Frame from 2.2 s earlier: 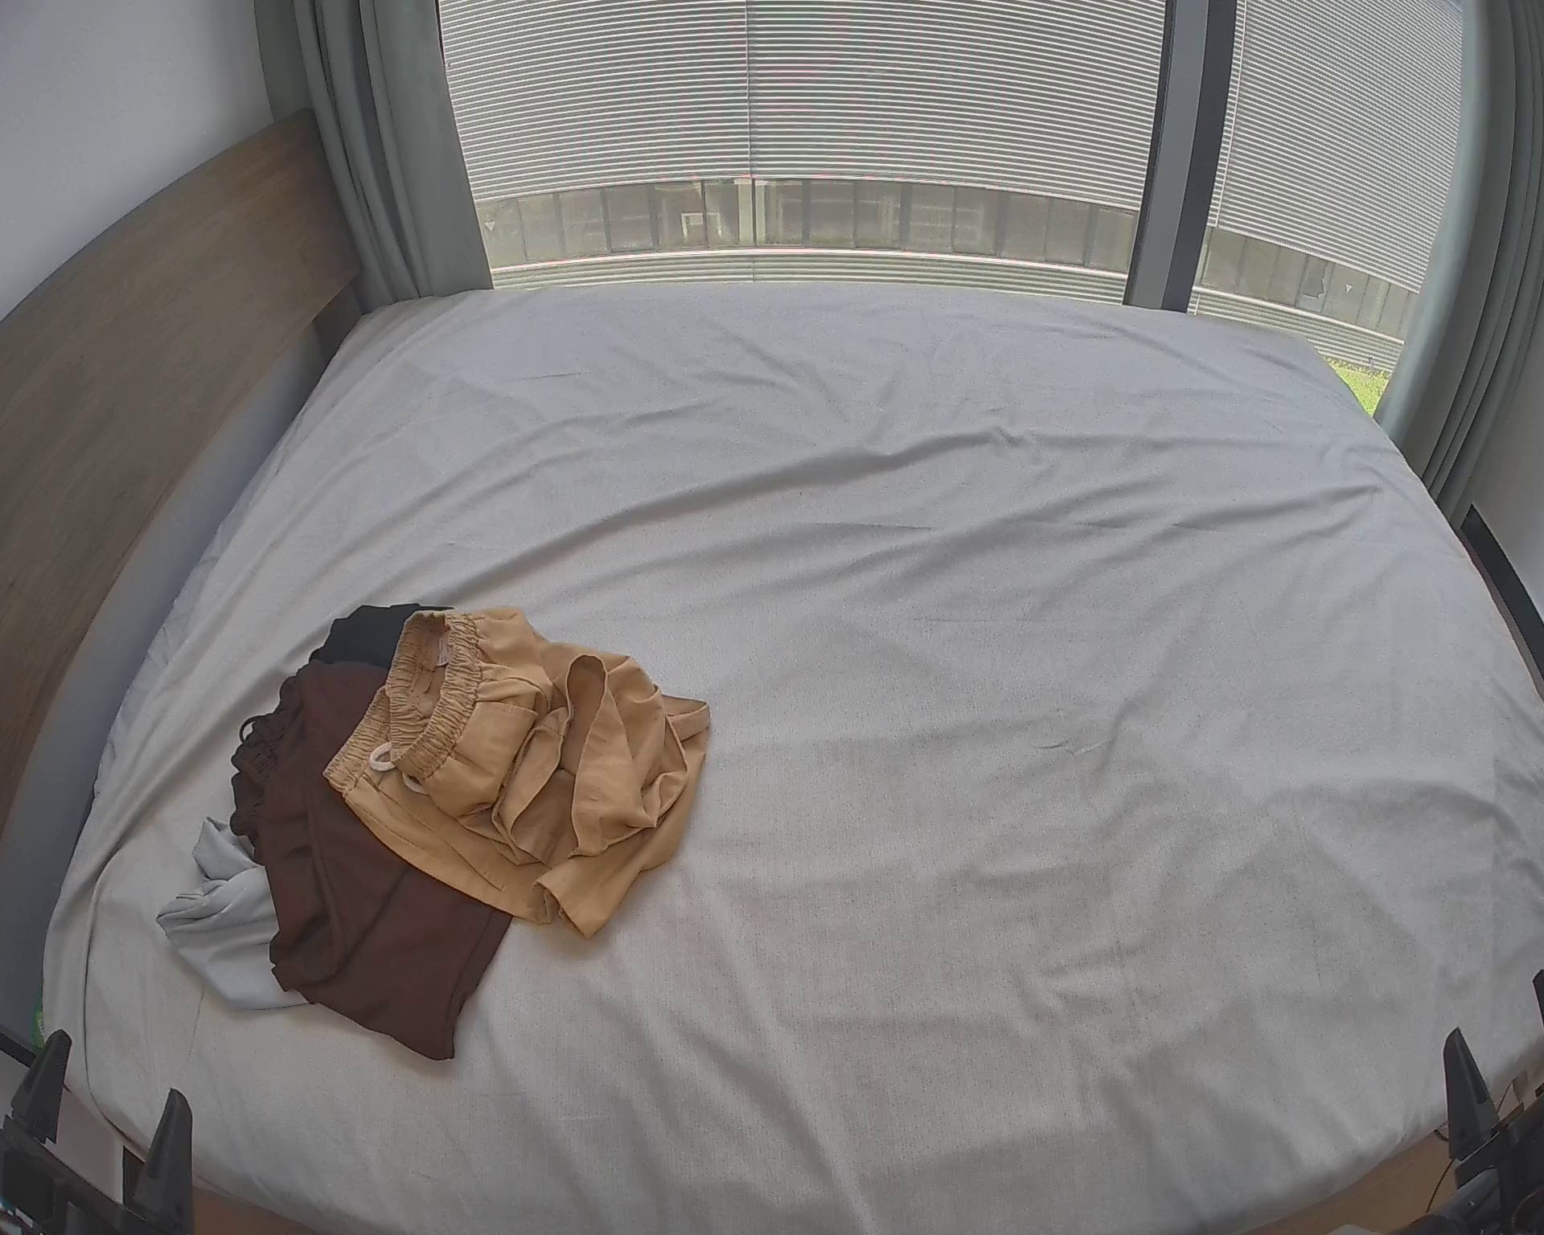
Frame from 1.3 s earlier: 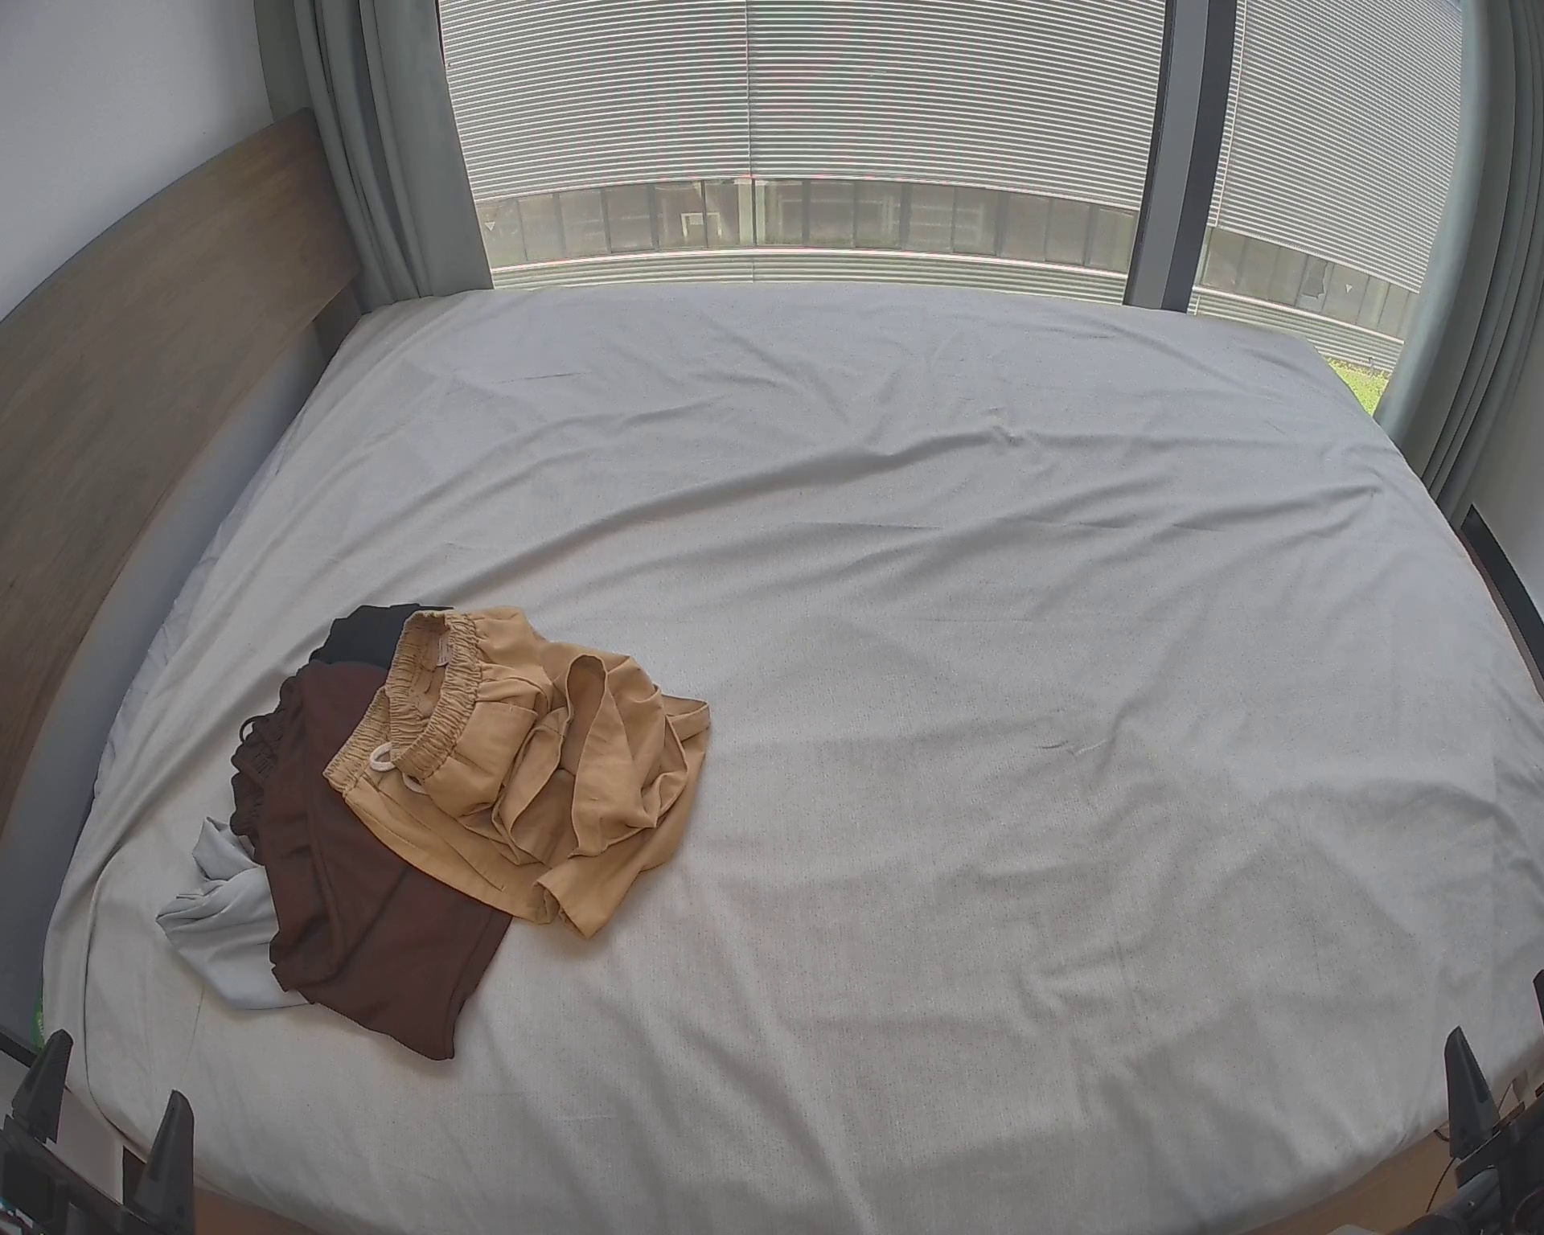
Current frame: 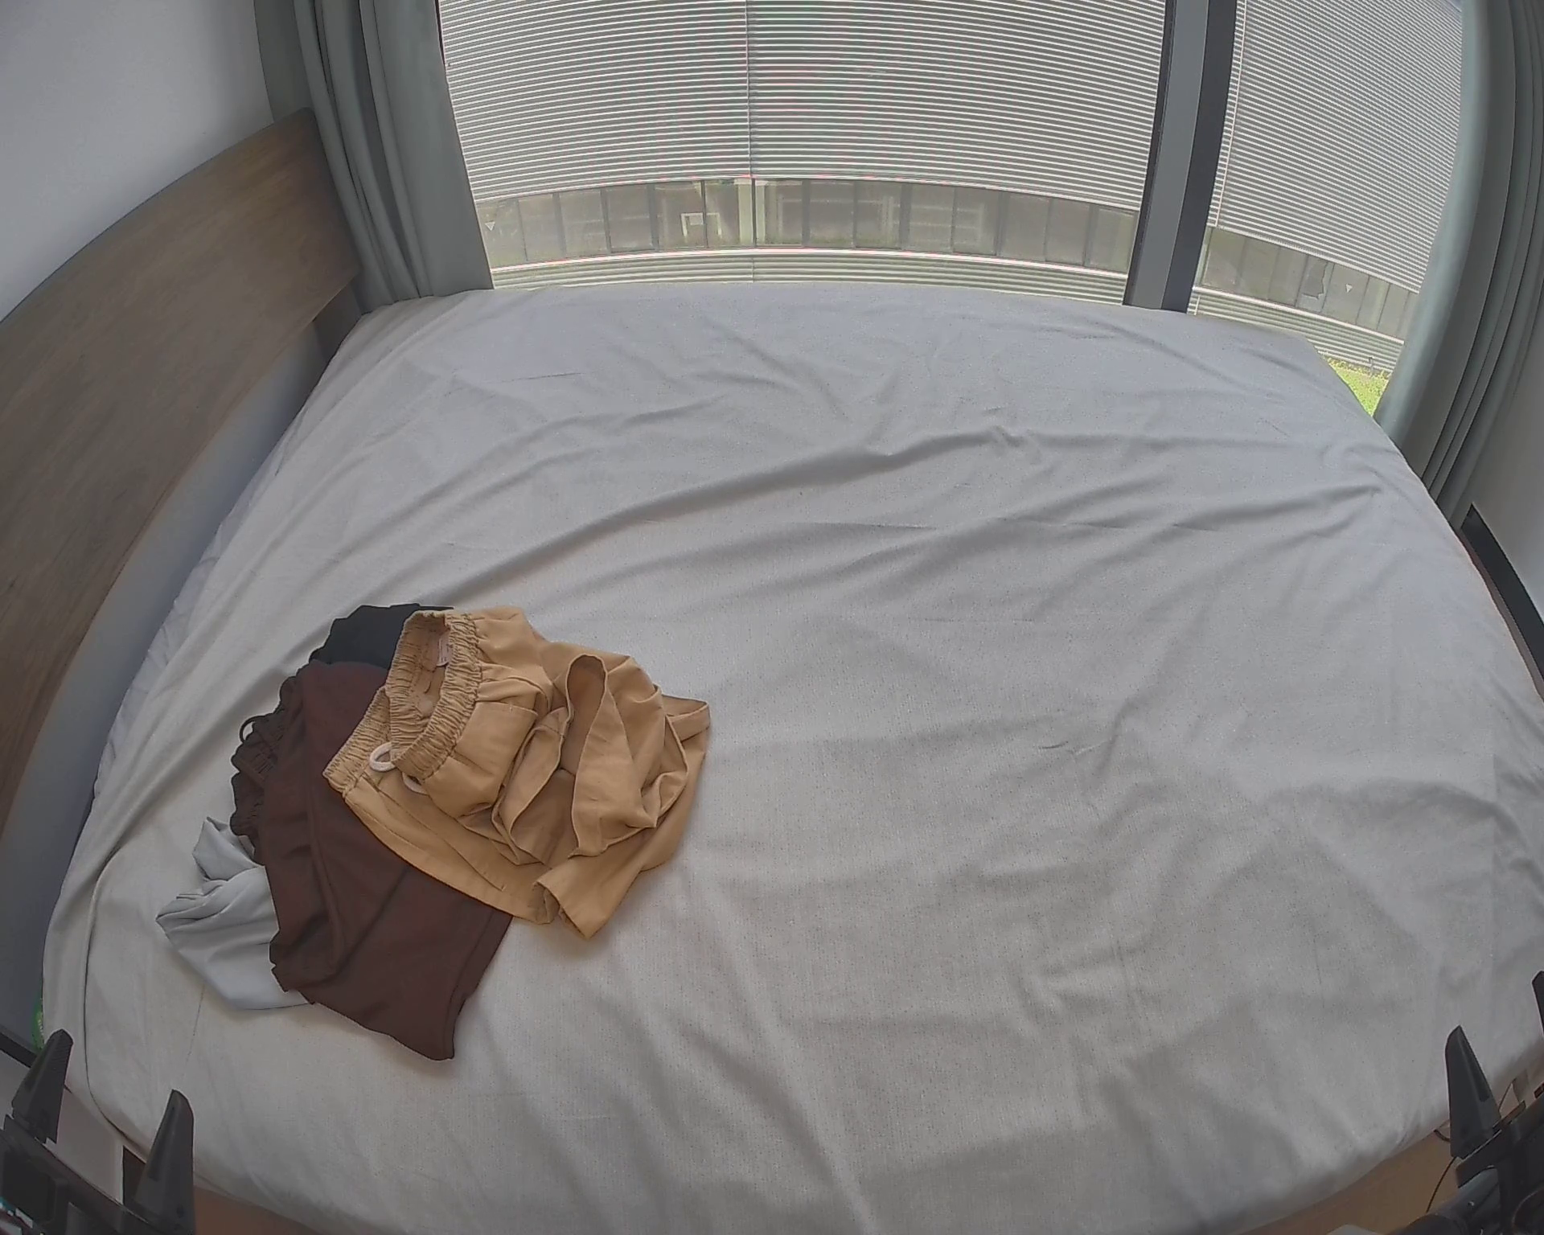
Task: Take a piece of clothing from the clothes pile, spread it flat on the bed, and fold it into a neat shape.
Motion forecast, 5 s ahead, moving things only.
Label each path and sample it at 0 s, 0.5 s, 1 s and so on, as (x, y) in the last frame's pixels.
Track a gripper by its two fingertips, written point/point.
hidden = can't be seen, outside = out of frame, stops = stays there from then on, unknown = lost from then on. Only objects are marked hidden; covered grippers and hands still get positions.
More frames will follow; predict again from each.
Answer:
robot's left gripper: (66, 1032)/(176, 1093) (52, 1020)/(158, 1081) (12, 942)/(100, 1027) (32, 701)/(97, 692) (179, 638)/(263, 589) (292, 657)/(379, 618) (353, 662)/(438, 627) (399, 683)/(481, 657) (436, 687)/(517, 663) (459, 694)/(538, 672) (497, 694)/(502, 692)

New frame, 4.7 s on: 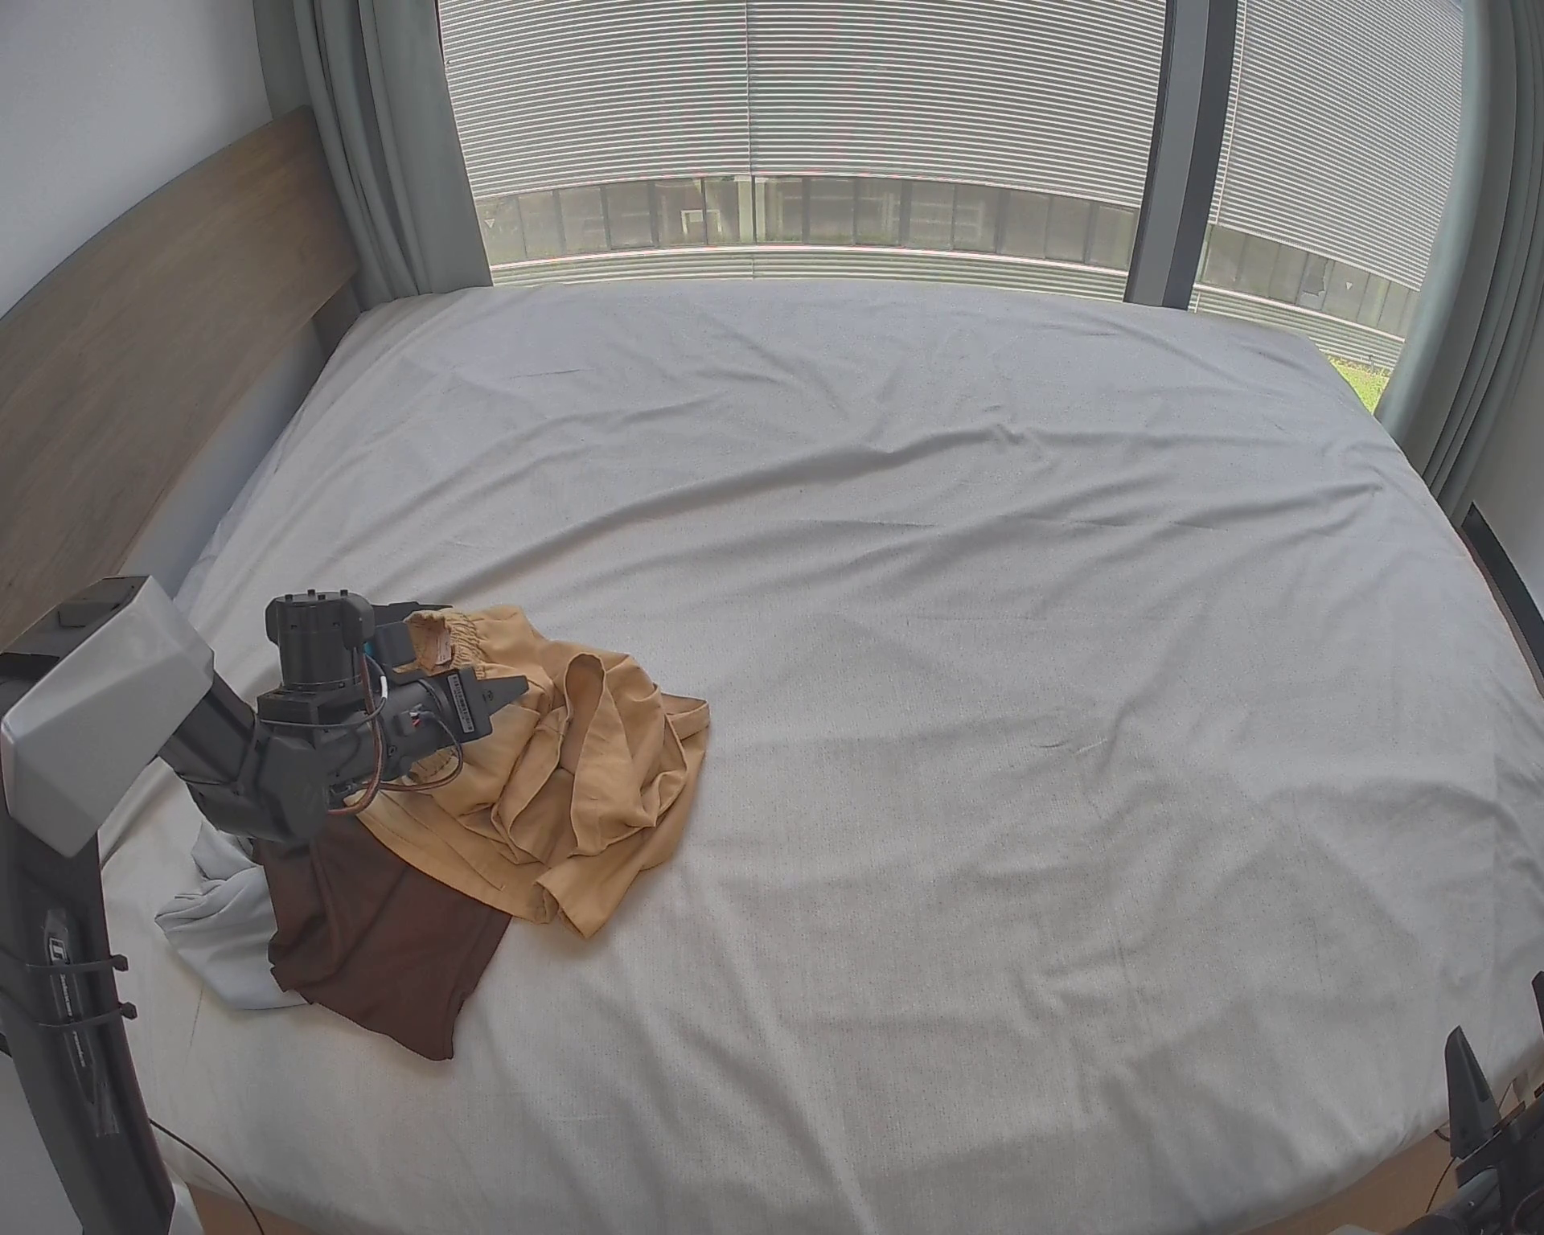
tan drawstring shorts: (533, 765) (536, 763) (536, 760) (532, 756) (535, 751) (554, 748) (606, 760) (647, 751) (704, 737) (770, 718) (857, 692)
robot's left gripper: (475, 694)/(525, 680) (494, 693)/(499, 692) (491, 625)/(494, 620) (471, 620)/(473, 614) (486, 580)/(487, 573) (560, 569)/(561, 562) (623, 555)/(624, 548) (692, 520)/(693, 511) (769, 490)/(771, 481) (815, 443)/(815, 433) (903, 368)/(902, 357)

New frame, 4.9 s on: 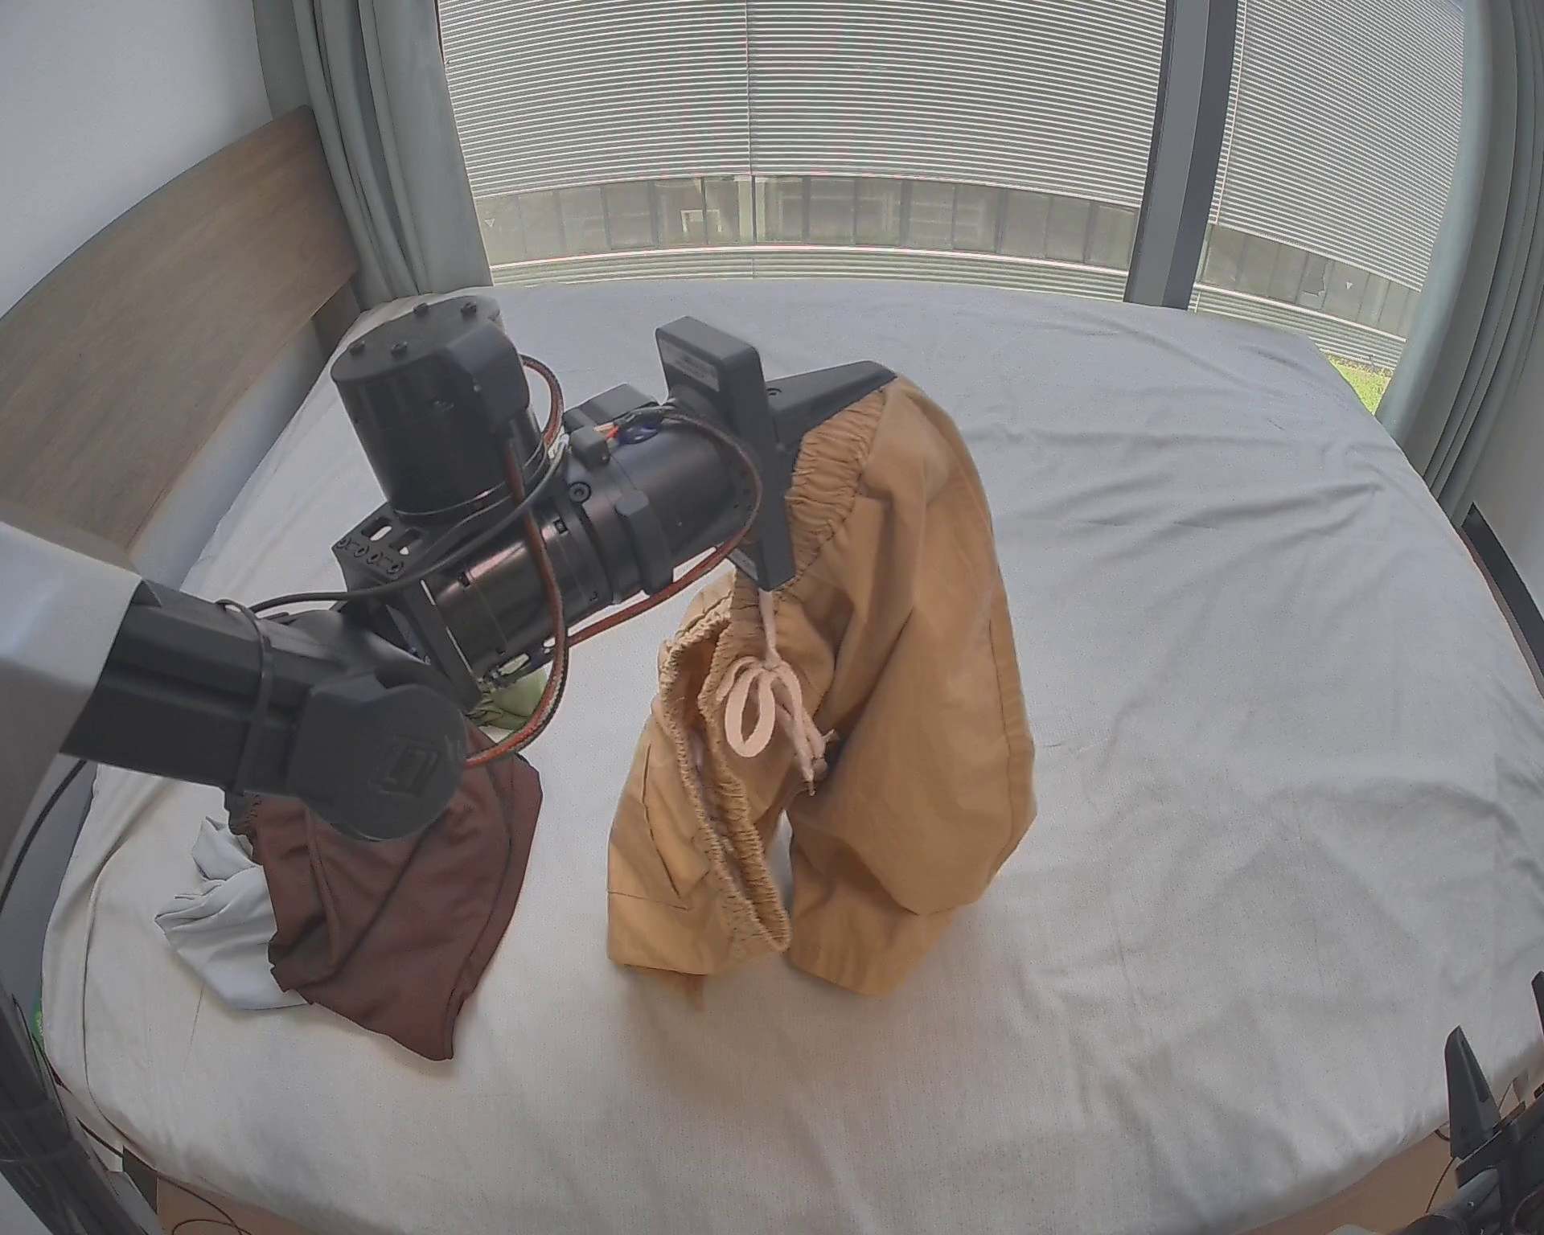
tan drawstring shorts: (835, 697) (945, 672) (1013, 661) (916, 711) (818, 761) (780, 787) (781, 796) (782, 799) (780, 797) (776, 794) (769, 791)
robot's left gripper: (885, 383)/(884, 372) (975, 326)/(973, 314) (1021, 256)/(1019, 243) (897, 387)/(897, 377) (725, 532)/(727, 525) (641, 627)/(644, 622) (595, 665)/(598, 661) (595, 671)/(598, 667) (594, 663)/(598, 659) (584, 649)/(587, 646) (559, 648)/(563, 644)
robot's right gripper: (1461, 1024)/(1540, 972) (1461, 1024)/(1540, 973) (1461, 1024)/(1540, 973) (1461, 1024)/(1540, 973) (1461, 1023)/(1540, 972) (1461, 1024)/(1540, 972) (1462, 1023)/(1541, 971) (1541, 950)/outside (1489, 728)/(1521, 710) (1183, 627)/(1259, 640) (1075, 734)/(1150, 745)

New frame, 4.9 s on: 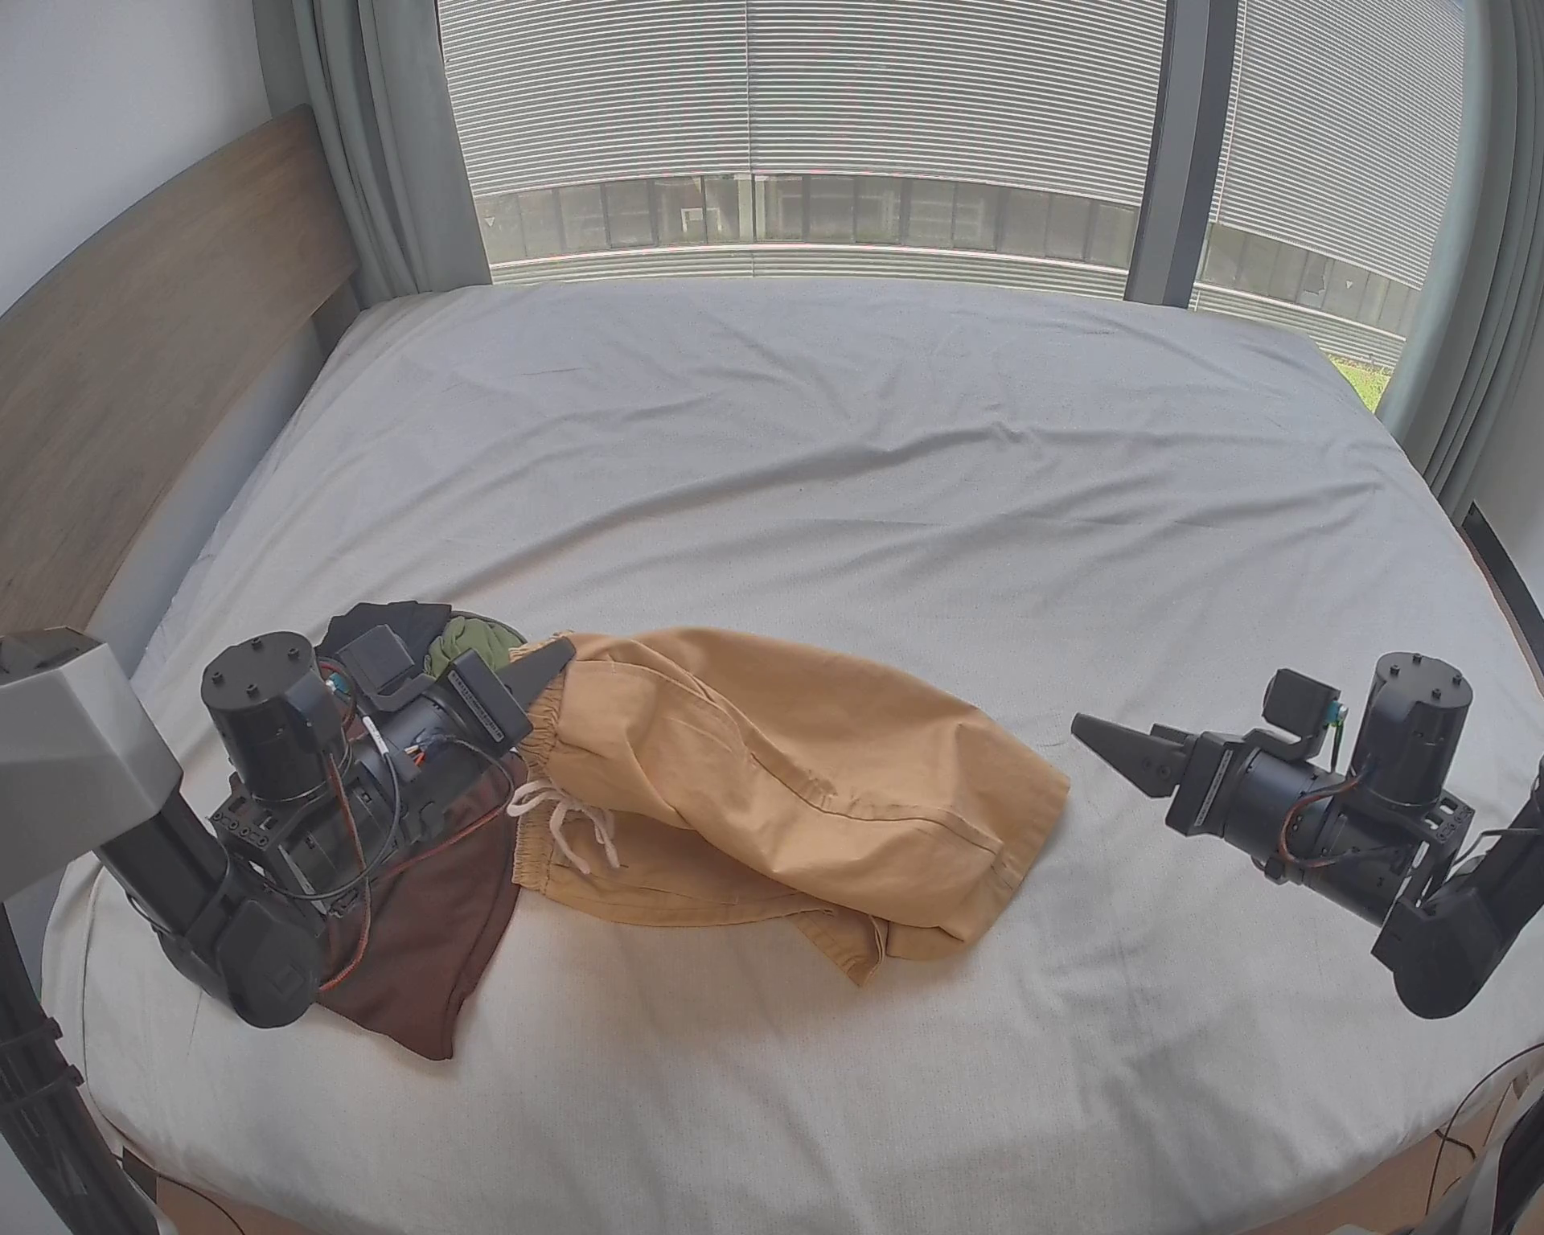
robot's right gripper: (1084, 711)/(1160, 720) (1044, 795)/(1118, 813) (1008, 857)/(1077, 880) (980, 864)/(1038, 904) (964, 846)/(1020, 888) (952, 827)/(1001, 877) (960, 787)/(1002, 845) (981, 820)/(998, 842) (1030, 785)/(1032, 788) (1031, 818)/(1033, 821) (953, 807)/(994, 854)

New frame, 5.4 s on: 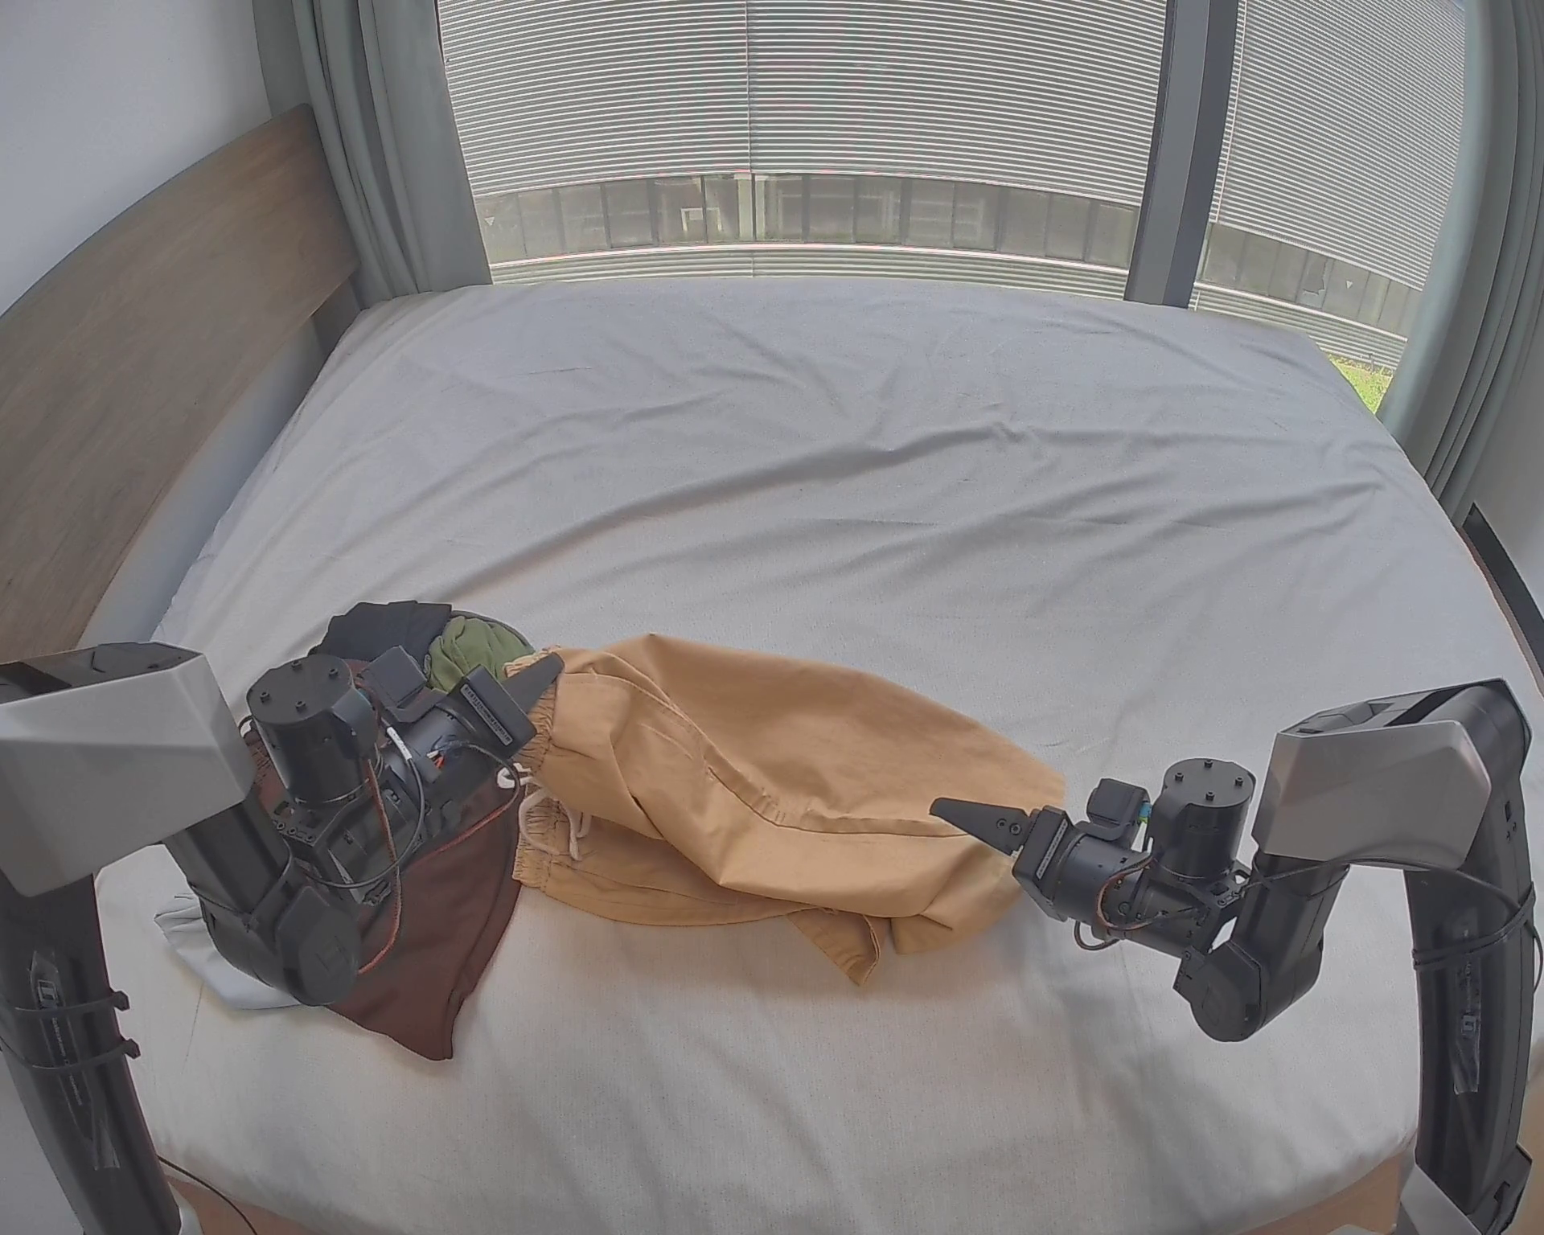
tan drawstring shorts: (767, 794) (768, 779) (771, 764) (779, 747) (787, 734) (788, 728) (782, 723) (777, 719) (773, 710) stops
robot's left gripper: (552, 663)/(555, 660) (550, 661)/(554, 658) (532, 597)/(536, 594) (514, 588)/(517, 585) (510, 588)/(513, 585) (498, 592)/(502, 589) (498, 592)/(502, 589) (482, 582)/(486, 579) (485, 554)/(488, 550) (502, 549)/(506, 547) (521, 531)/(524, 528)
robot's right gripper: (939, 802)/(980, 847) (968, 805)/(970, 808) (1043, 715)/(1045, 718) (1093, 677)/(1094, 679) (1134, 636)/(1136, 639) (1156, 616)/(1157, 618) (1155, 615)/(1157, 617) (1121, 578)/(1123, 580) (1107, 555)/(1109, 557) (1099, 552)/(1102, 554) (1074, 545)/(1076, 547)

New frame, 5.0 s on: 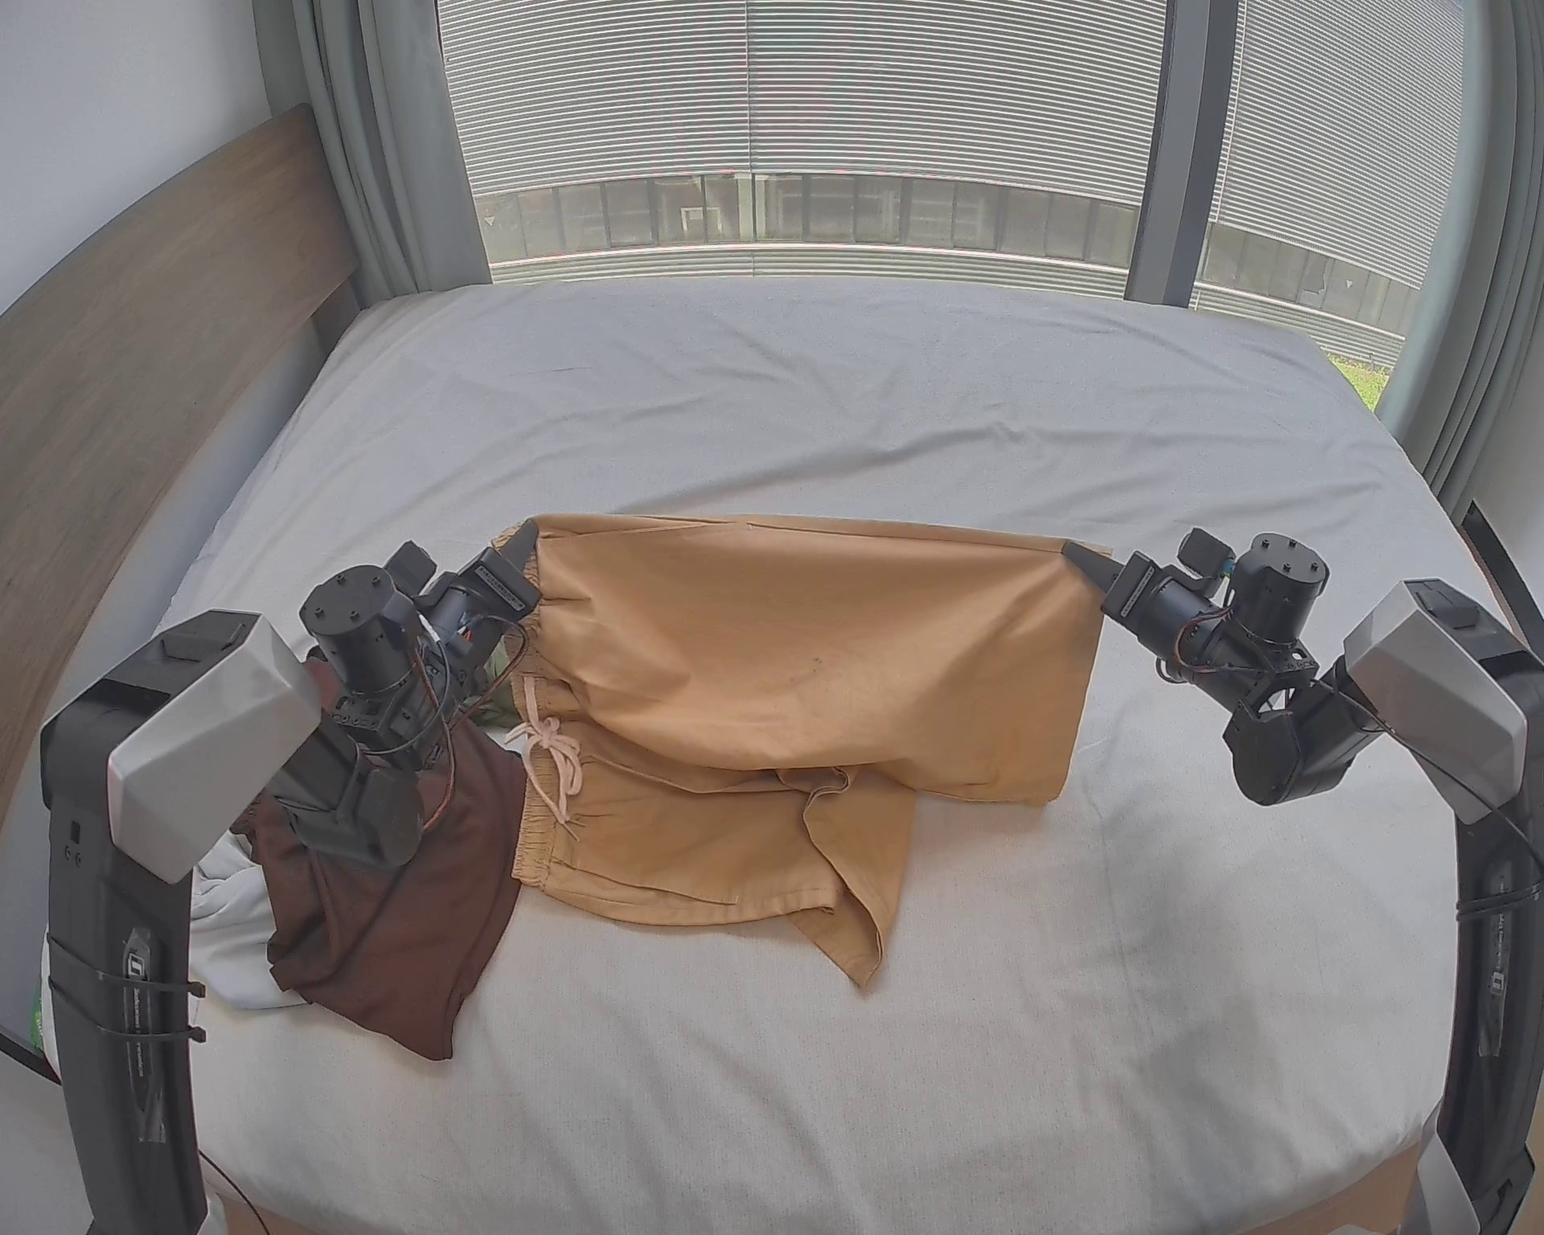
tan drawstring shorts: (777, 700) (780, 695) (782, 695) (780, 699) (772, 721) (765, 743) stops
robot's left gripper: (521, 531)/(524, 528) (528, 520)/(531, 517) (534, 521)/(538, 518) (527, 532)/(552, 513) (510, 547)/(571, 500) (489, 658)/(553, 615) (479, 688)/(546, 652) stops
robot's right gripper: (1074, 545)/(1076, 547) (1083, 529)/(1085, 530) (1079, 531)/(1082, 533) (1075, 525)/(1084, 531) (1051, 526)/(1102, 554) (954, 660)/(1023, 665) (819, 758)/(900, 739) (778, 799)/(859, 779) (781, 779)/(865, 765) (838, 776)/(842, 776) (951, 751)/(955, 751)

